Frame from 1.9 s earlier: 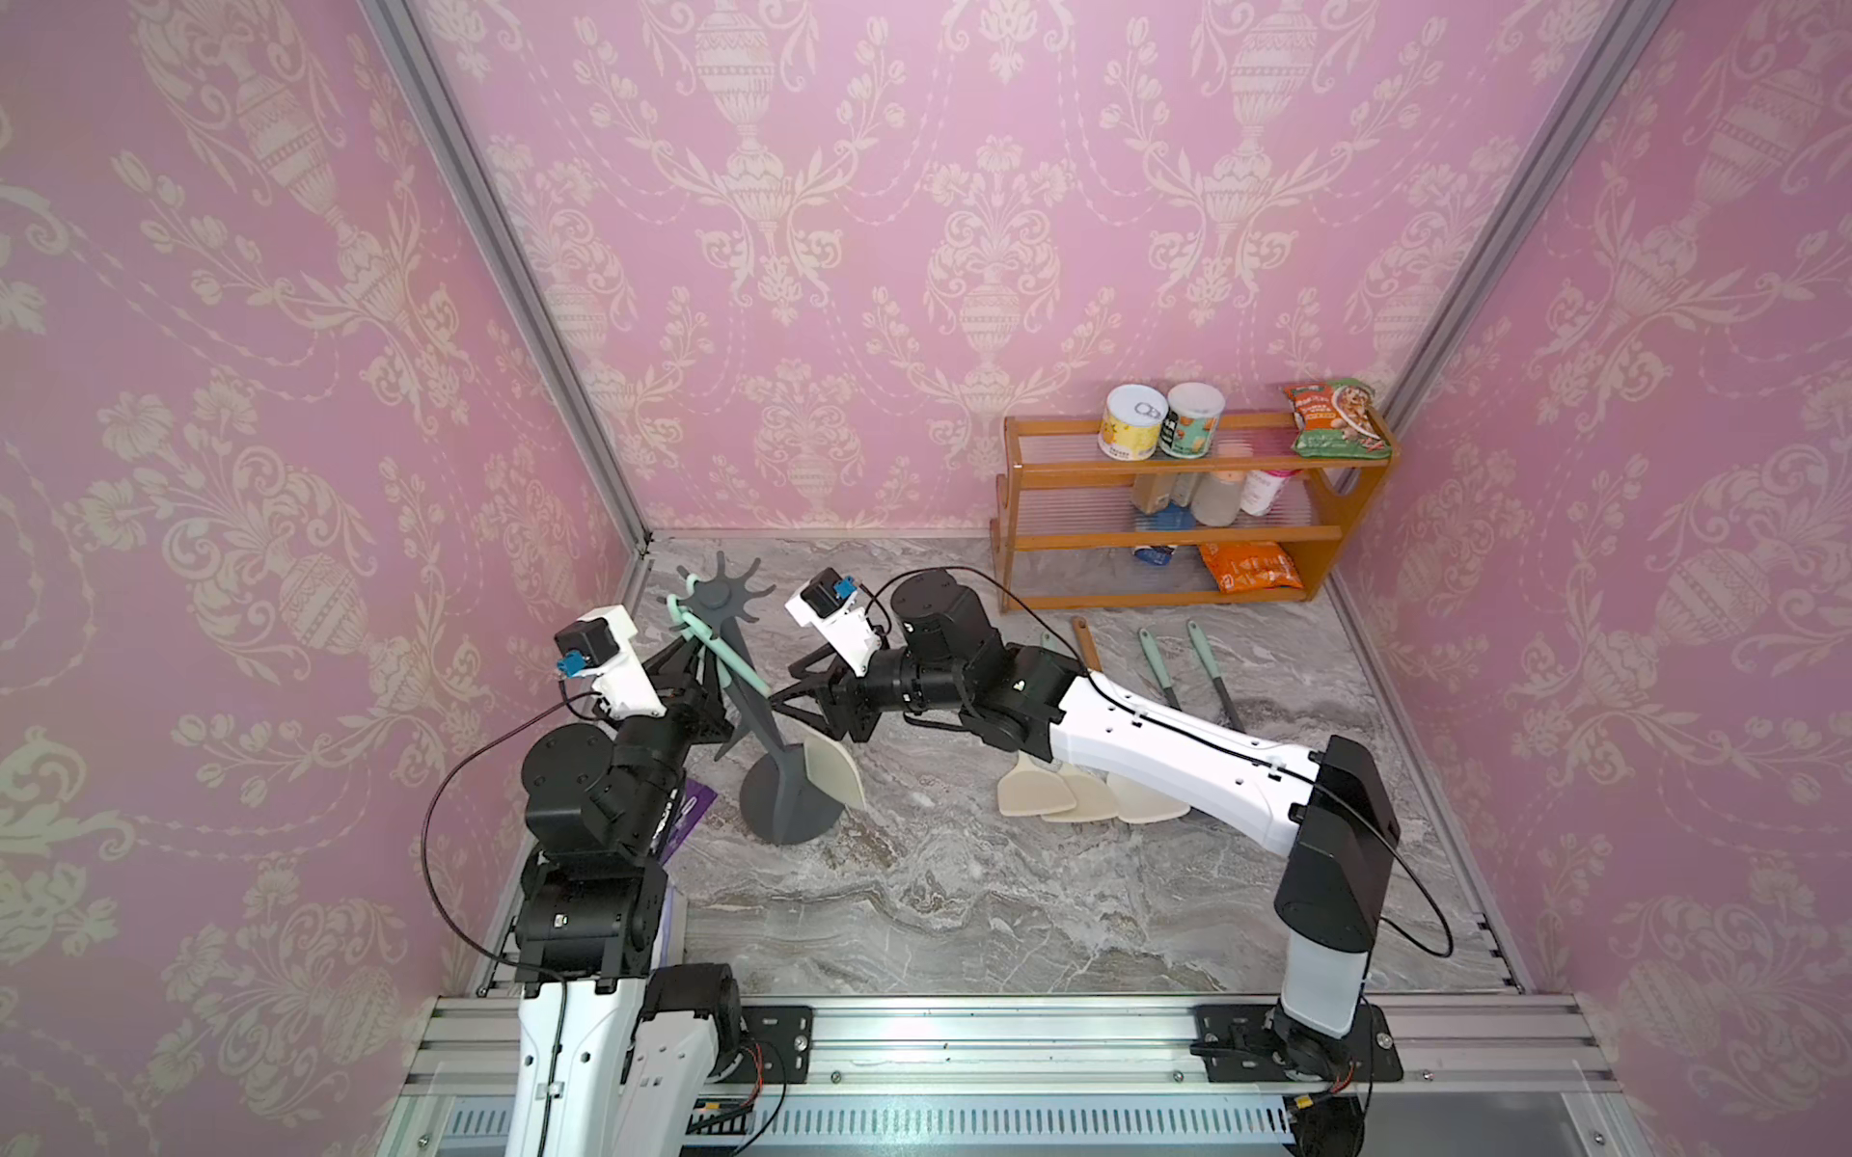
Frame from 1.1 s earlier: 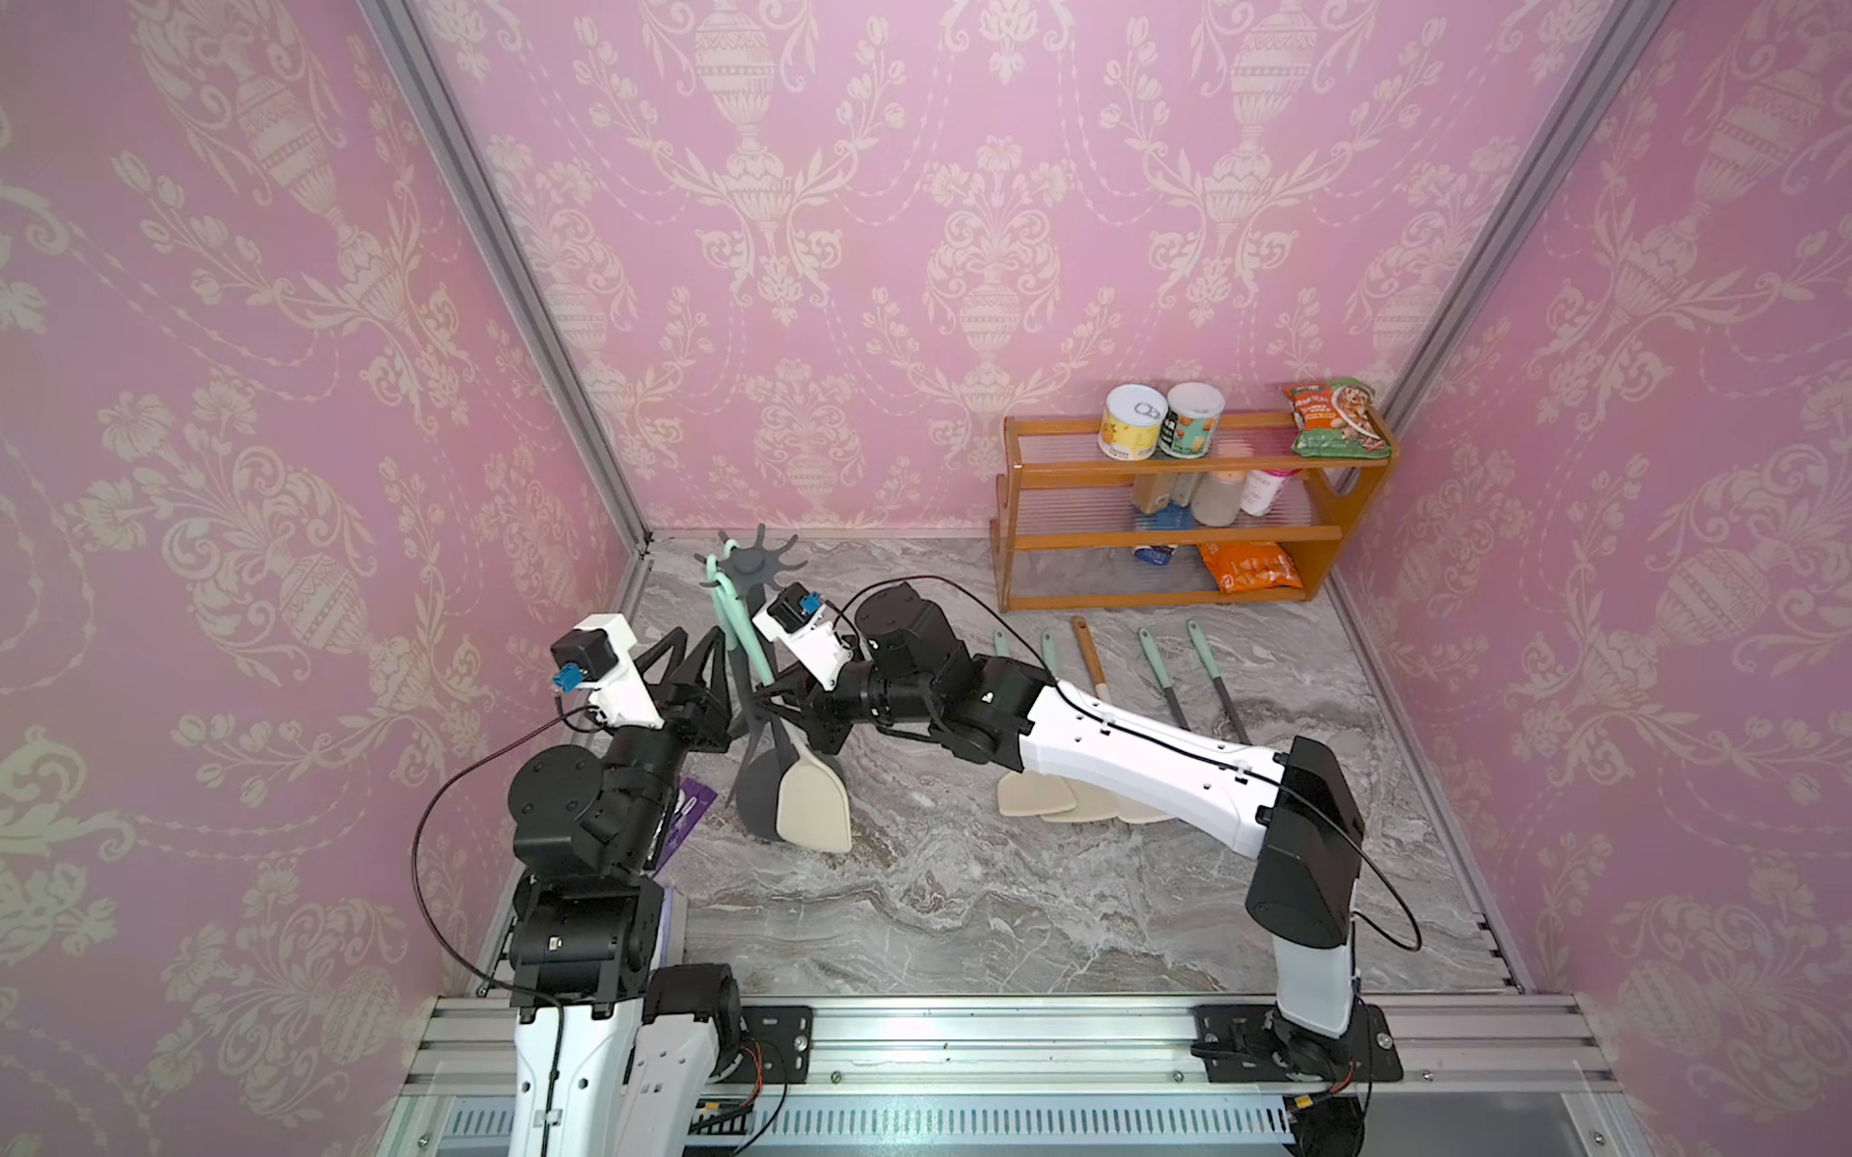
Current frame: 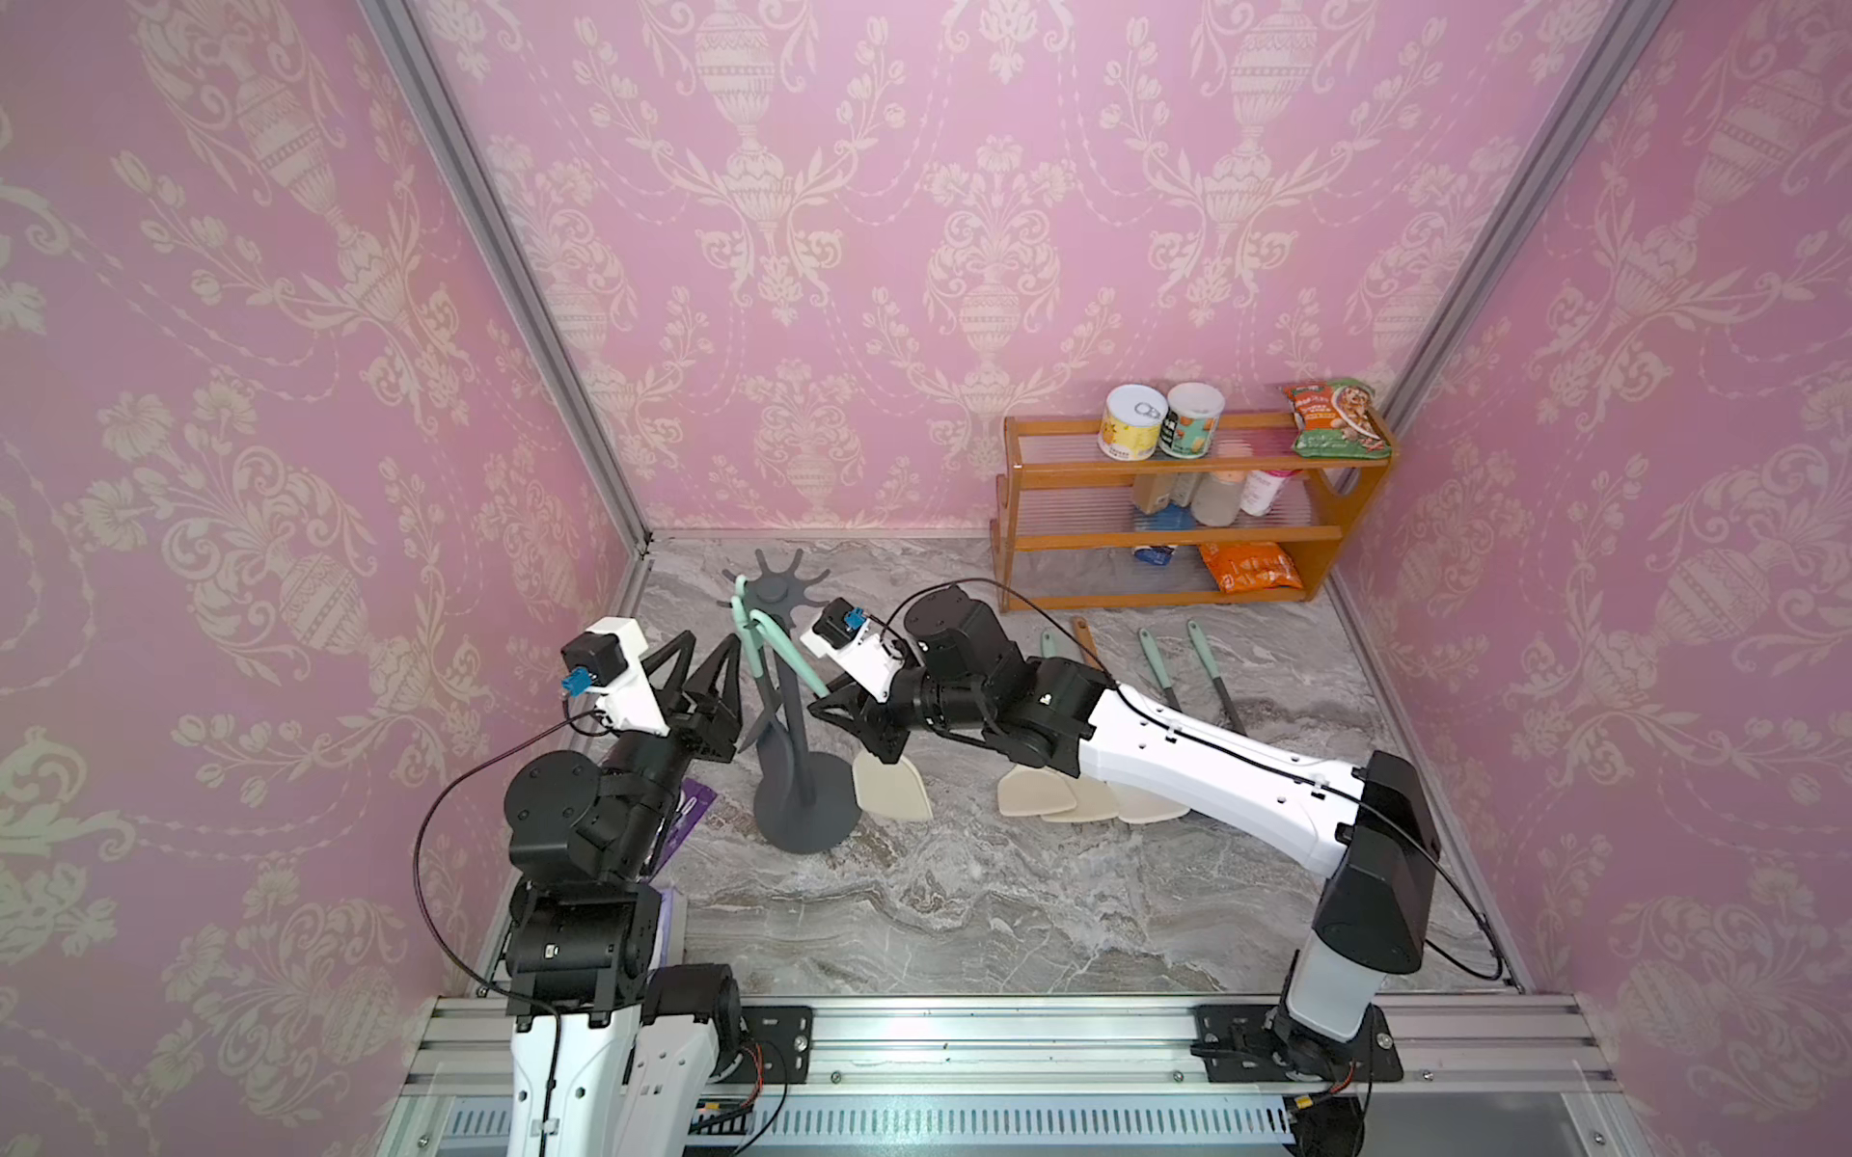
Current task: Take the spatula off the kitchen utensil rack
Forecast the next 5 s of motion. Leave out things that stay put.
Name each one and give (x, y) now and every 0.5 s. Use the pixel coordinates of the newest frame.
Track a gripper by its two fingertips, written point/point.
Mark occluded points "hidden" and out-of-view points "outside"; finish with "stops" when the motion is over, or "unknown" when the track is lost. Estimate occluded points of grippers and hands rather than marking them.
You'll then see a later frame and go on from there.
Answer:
cream spatula with mint handle: (848, 729) (870, 714) (891, 700) (912, 674) (926, 670) (908, 692) (877, 719) (865, 725) (860, 722) (853, 728) (841, 760)
grey spatula with mint handle: (764, 703) (762, 712) (761, 720) (776, 714) (784, 721) (778, 734) (780, 754) (783, 766) (782, 769) (777, 774) (762, 781)
grey spatula with mint handle: (755, 677) (767, 690) (778, 703) (793, 697) (799, 703) (803, 711) (801, 716) stops
robot's left gripper: (693, 636)/(736, 639) (708, 636)/(750, 643) (720, 631)/(766, 642) (735, 628)/(780, 643) (753, 622)/(798, 639) (793, 620)/(832, 639) (789, 627)/(821, 643) (787, 632)/(810, 642) stops
robot's right gripper: (812, 709)/(818, 698) (842, 687)/(848, 676) (853, 689)/(859, 674) (875, 665)/(882, 650) (897, 648)/(905, 632) (923, 639)/(931, 624) (886, 667)/(899, 637) (849, 663)/(855, 635) (824, 682)/(829, 650) (805, 695)/(811, 662) (800, 692)/(801, 683)

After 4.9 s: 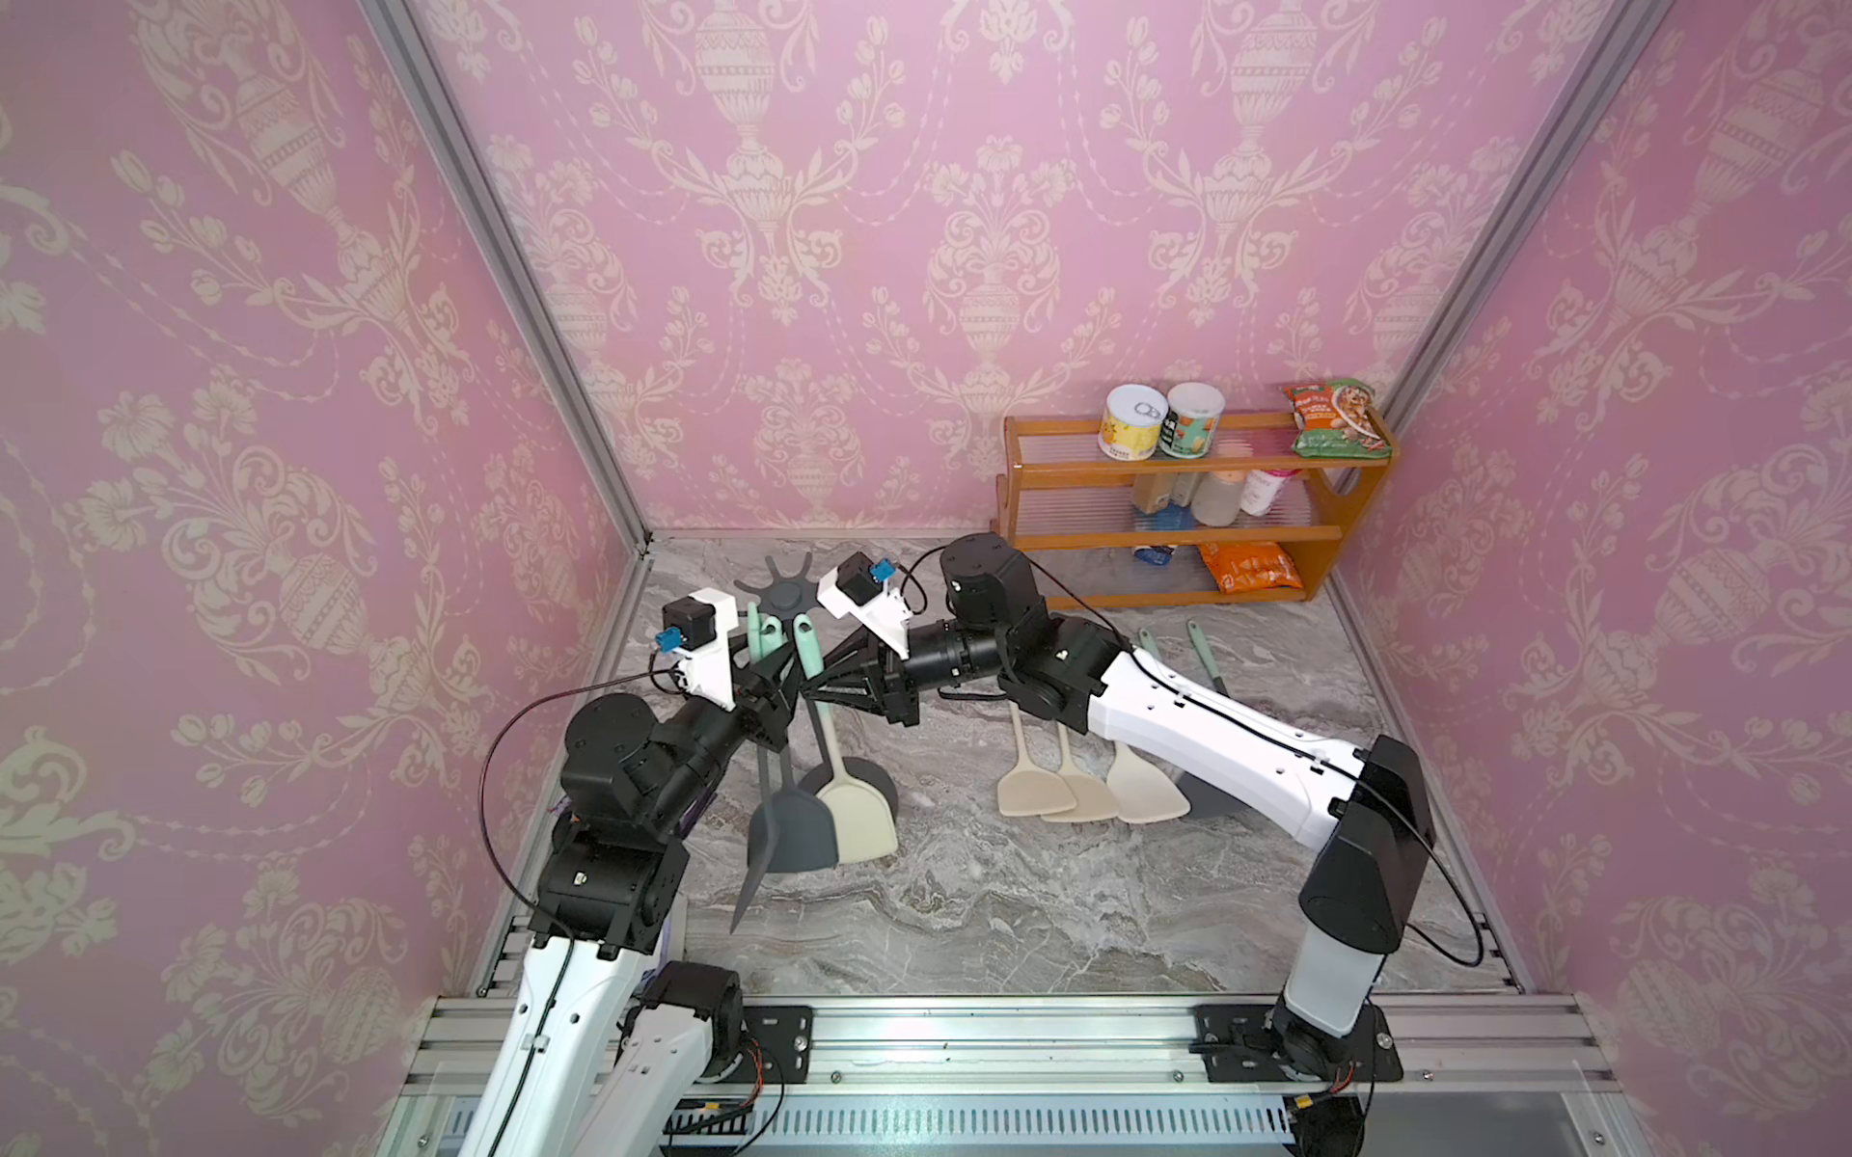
cream spatula with mint handle: (839, 761) (848, 758) (885, 767) (957, 739) (1113, 708) (1288, 728) (1344, 730) (1372, 740) (1350, 728) (1337, 719) (1326, 710)
robot's right gripper: (802, 691)/(804, 681) (811, 694)/(812, 684) (835, 707)/(837, 697) (846, 689)/(846, 680) (1071, 578)/(1076, 574) (1272, 632)/(1279, 633) (1306, 644)/(1311, 645) (1326, 648)/(1333, 649) (1308, 646)/(1314, 647) (1295, 619)/(1300, 619) (1273, 626)/(1276, 627)

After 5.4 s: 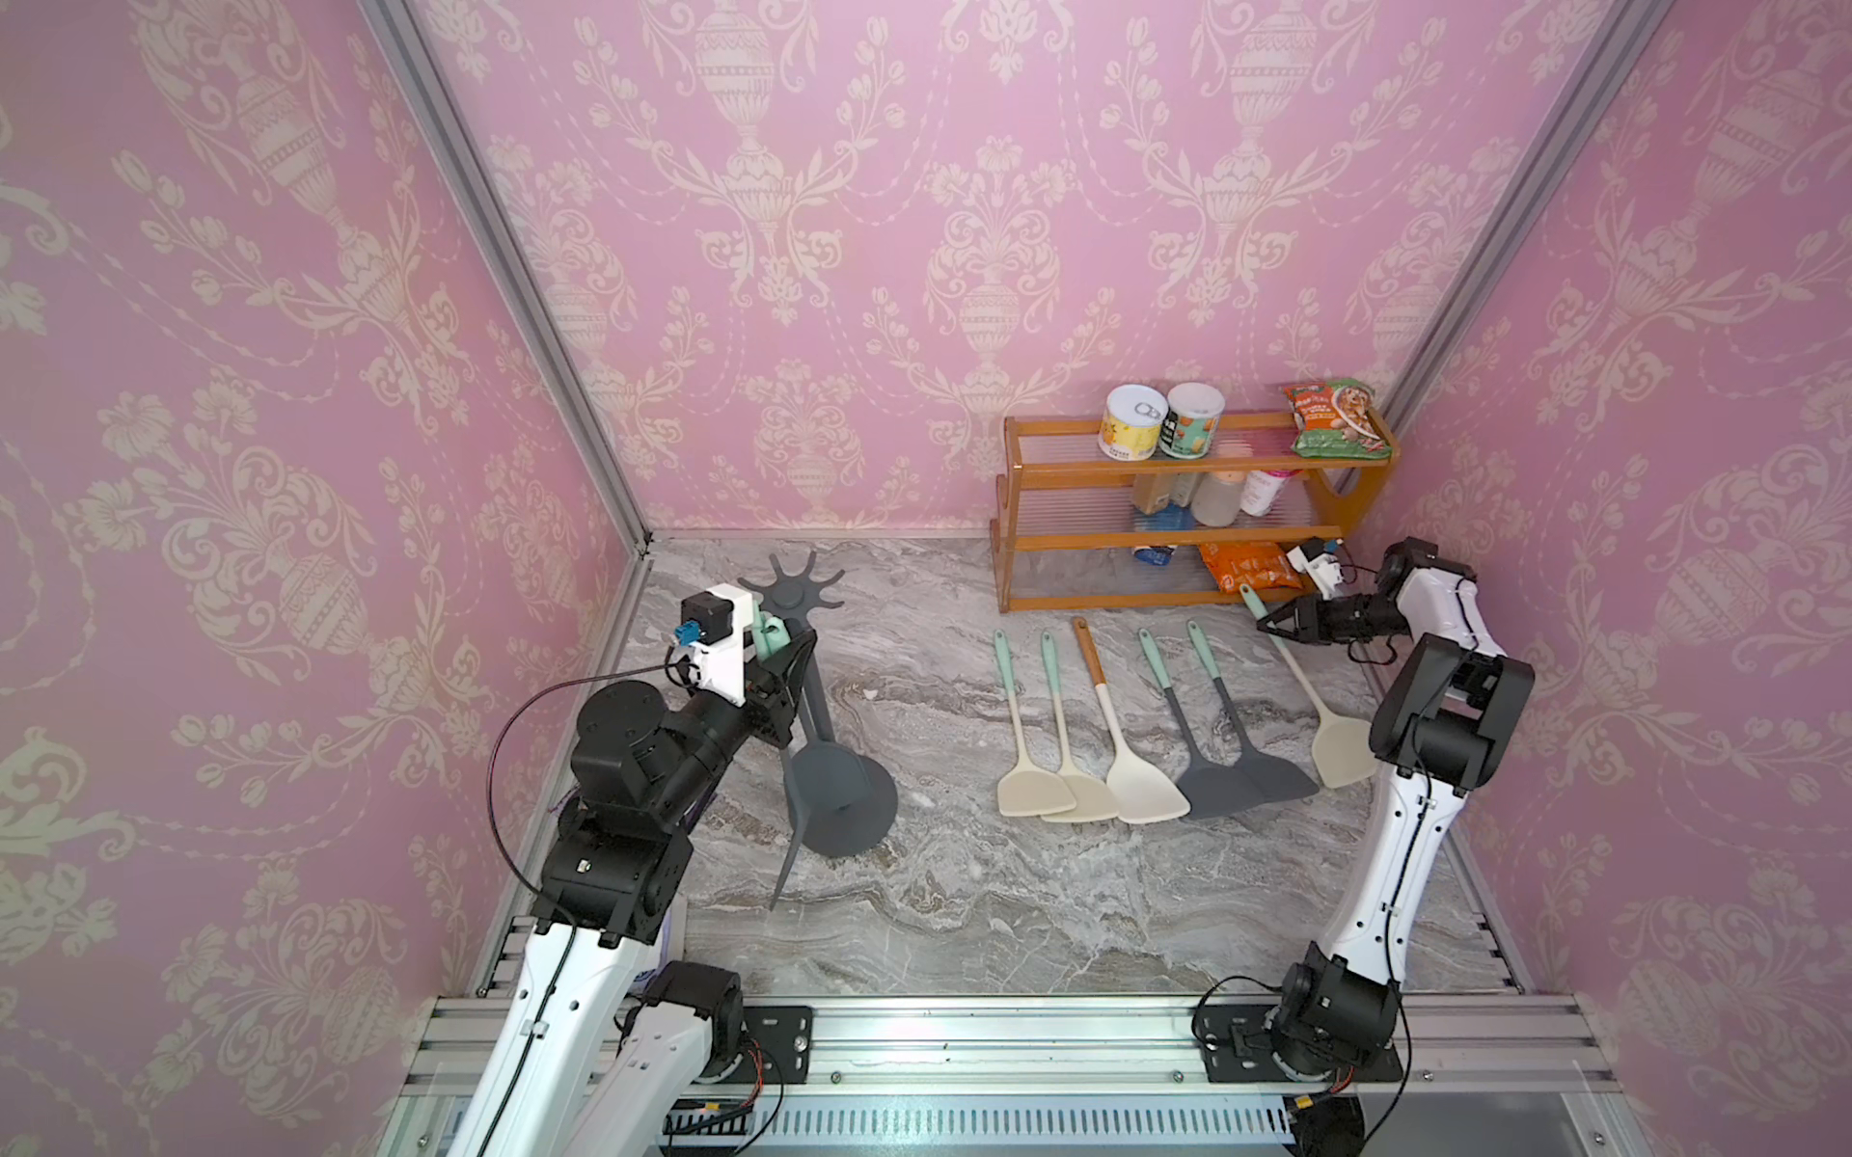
robot's left gripper: (787, 624)/(813, 634) (786, 625)/(814, 636) (784, 625)/(819, 639) (764, 623)/(811, 638) (738, 630)/(813, 661) (665, 637)/(746, 658) (676, 650)/(729, 657) (685, 652)/(722, 655) (715, 648)/(754, 656) (728, 648)/(763, 656) (741, 646)/(772, 654)
robot's right gripper: (1260, 626)/(1267, 627) (1275, 622)/(1290, 621) (1120, 642)/(1142, 622) (910, 695)/(922, 664) (849, 692)/(862, 657) (820, 728)/(833, 683) (792, 734)/(807, 688) (778, 713)/(796, 668) (765, 693)/(784, 650) (769, 672)/(773, 662) (779, 673)/(782, 663)

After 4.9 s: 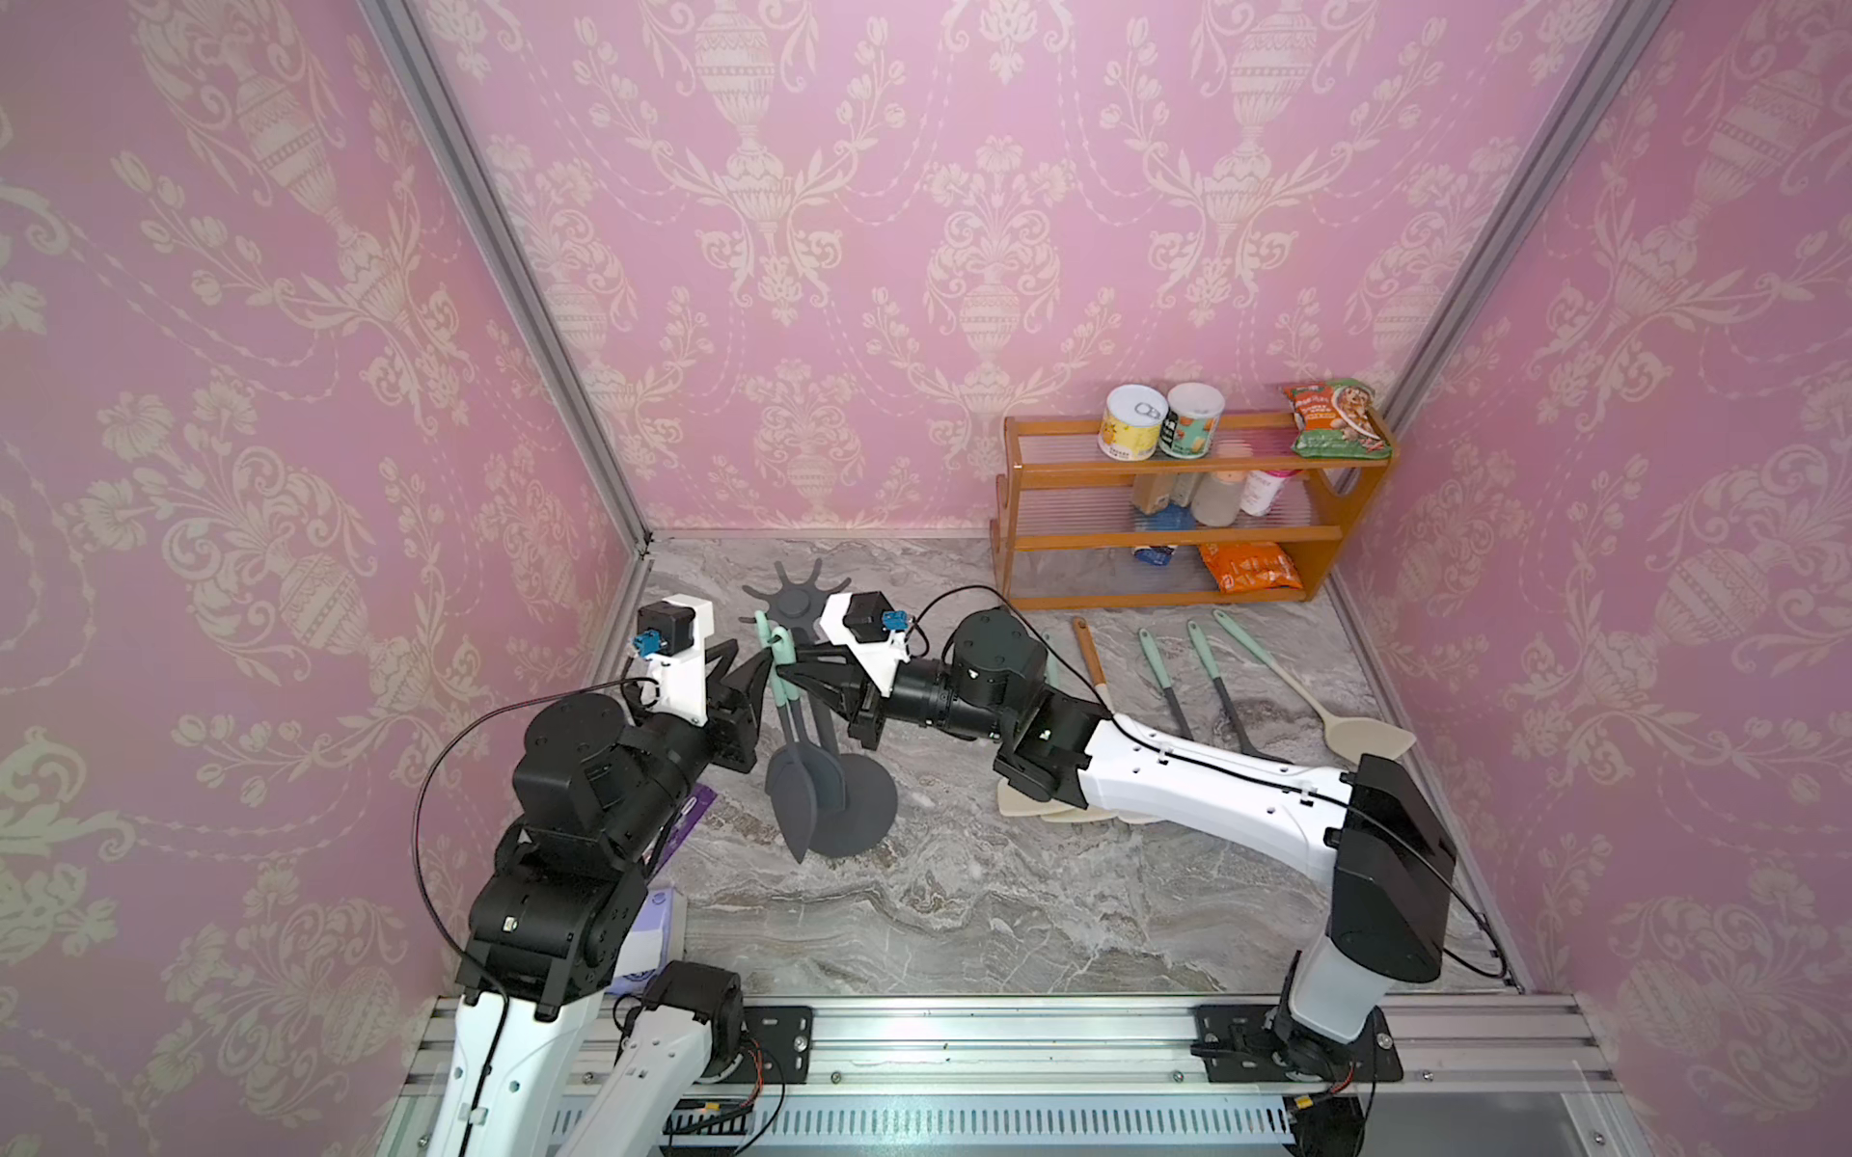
grey spatula with mint handle: (787, 755) (797, 772) (808, 788) (814, 790) (877, 756) (934, 725) (940, 721) (939, 716) (947, 726) stops
robot's right gripper: (777, 669)/(780, 659) (783, 682)/(785, 673) (800, 703)/(800, 693) (804, 734)/(803, 723) (858, 692)/(861, 683) (942, 589)/(945, 586) (915, 604)/(917, 604) (920, 608)/(923, 609) (927, 623)/(930, 624) (932, 624)/(942, 625) (903, 633)/(918, 625)

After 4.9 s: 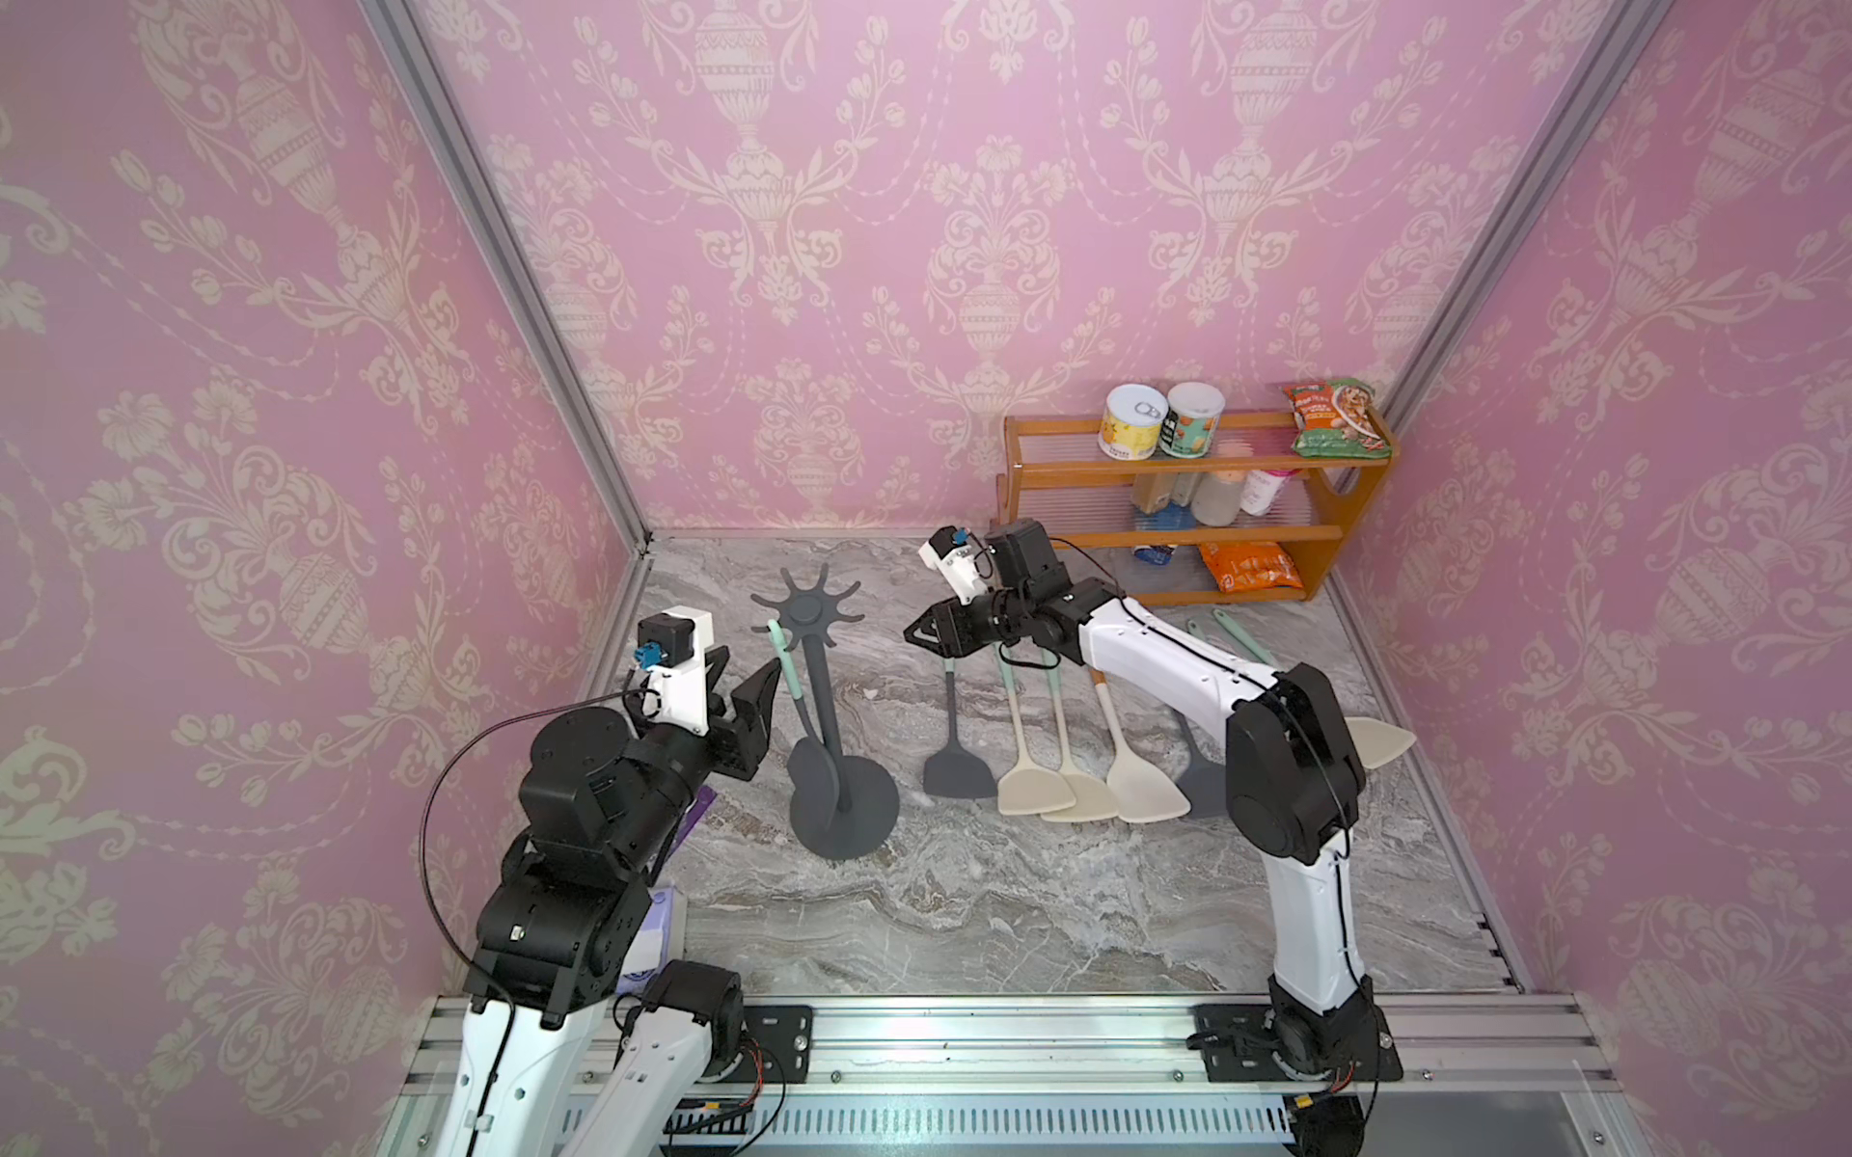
grey spatula with mint handle: (802, 723) (800, 723) (799, 723) (799, 723) (799, 723) (788, 734) (723, 778) (687, 785) (680, 764) (673, 742) (690, 709)
robot's left gripper: (730, 653)/(779, 665) (736, 663)/(789, 679) (757, 644)/(796, 656) (778, 647)/(792, 651) (776, 647)/(789, 651) (772, 642)/(784, 646) (737, 664)/(750, 668) (718, 665)/(731, 669) (639, 644)/(654, 645) (613, 592)/(626, 589) (661, 603)/(671, 600)
robot's right gripper: (907, 635)/(922, 629) (876, 623)/(884, 611) (858, 645)/(860, 628) (827, 685)/(829, 657) (791, 670)/(799, 640) (782, 664)/(785, 649) (780, 673)/(782, 658) (781, 674)/(783, 659) (791, 669)/(793, 654) (797, 675)/(799, 659) (801, 679)/(802, 664)

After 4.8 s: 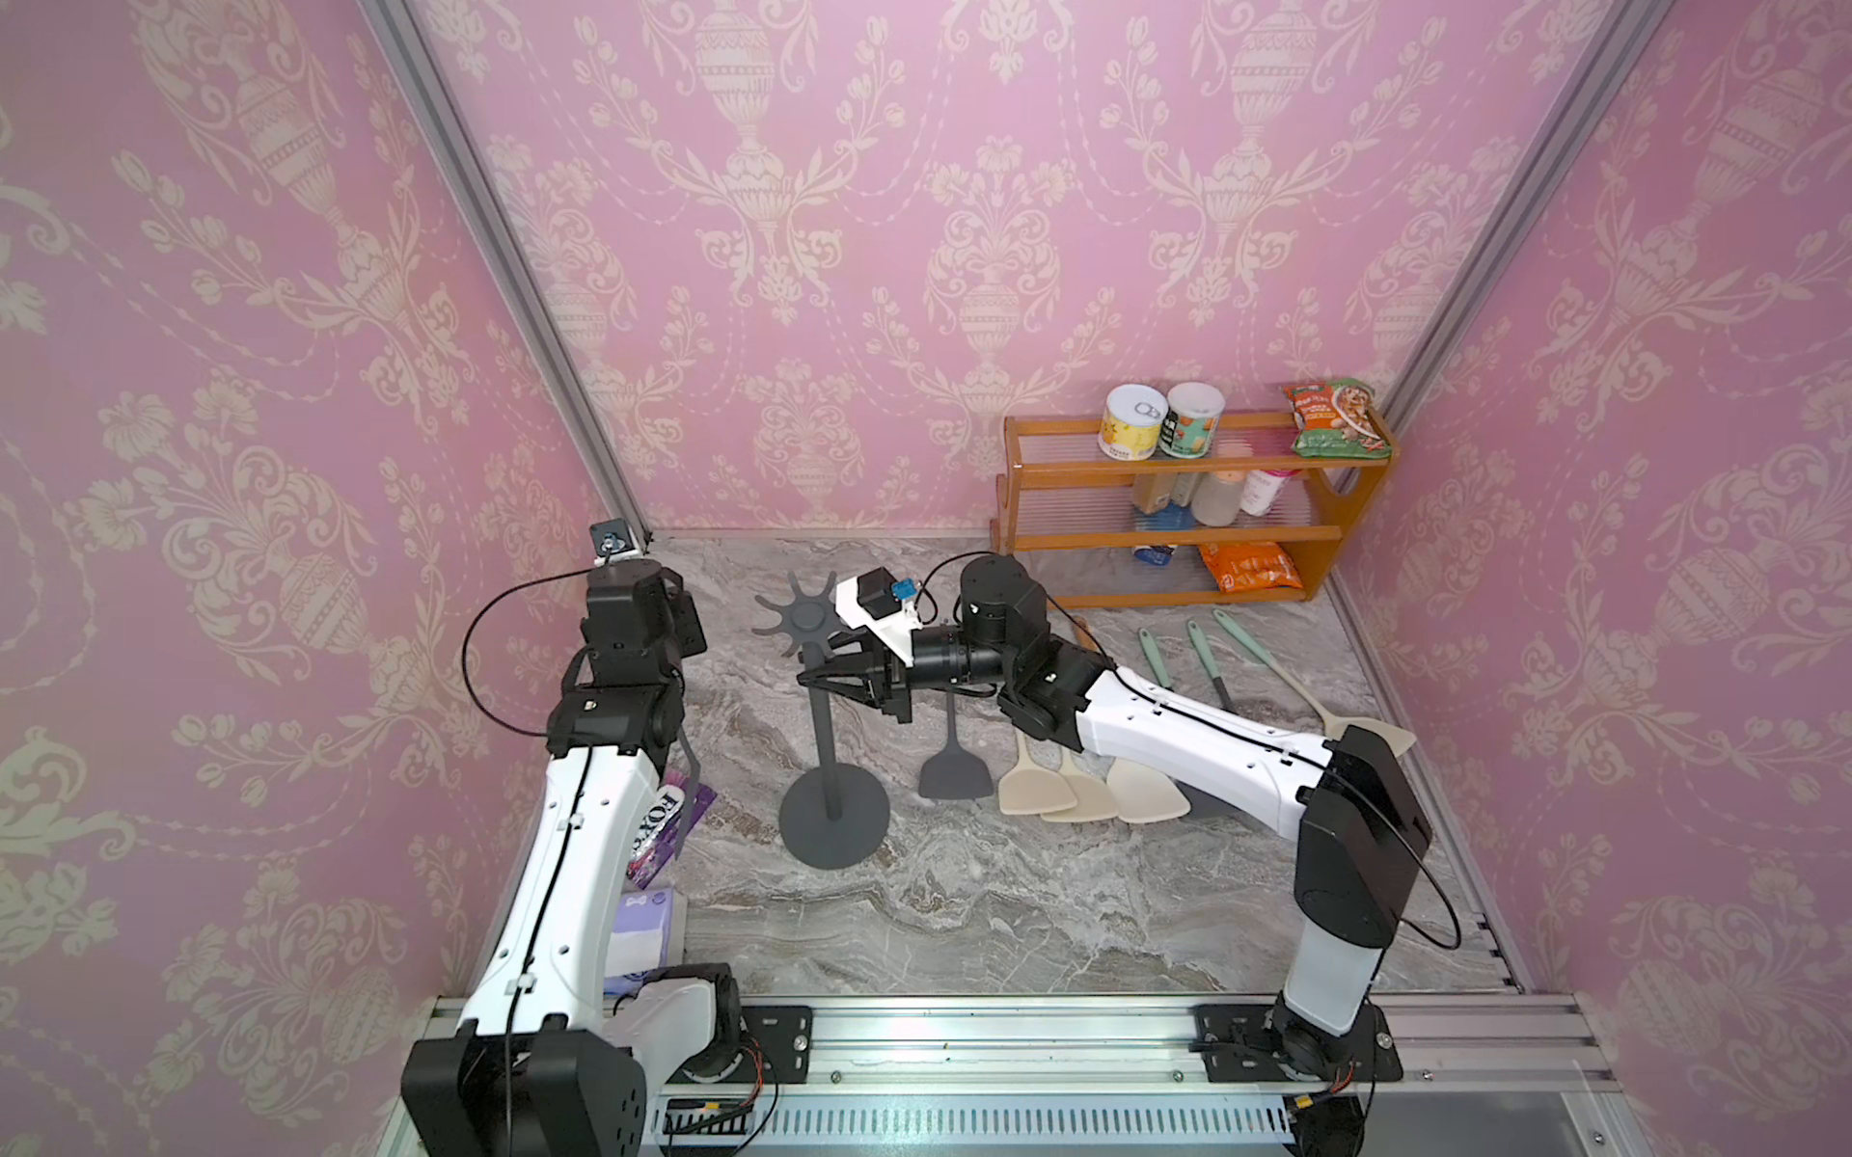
grey spatula with mint handle: (668, 729) (723, 678) (778, 645) (836, 639) (851, 654) (859, 662) (865, 666) stops
robot's left gripper: (637, 601)/(648, 598) (706, 547)/(715, 545) (757, 538)/(765, 536) (806, 547)/(814, 547) (823, 579)/(830, 579) (838, 591)/(846, 591) (847, 605)/(869, 603) (858, 608)/(879, 605) (874, 617)/(886, 617) (856, 624)/(879, 622) (744, 576)/(776, 566)

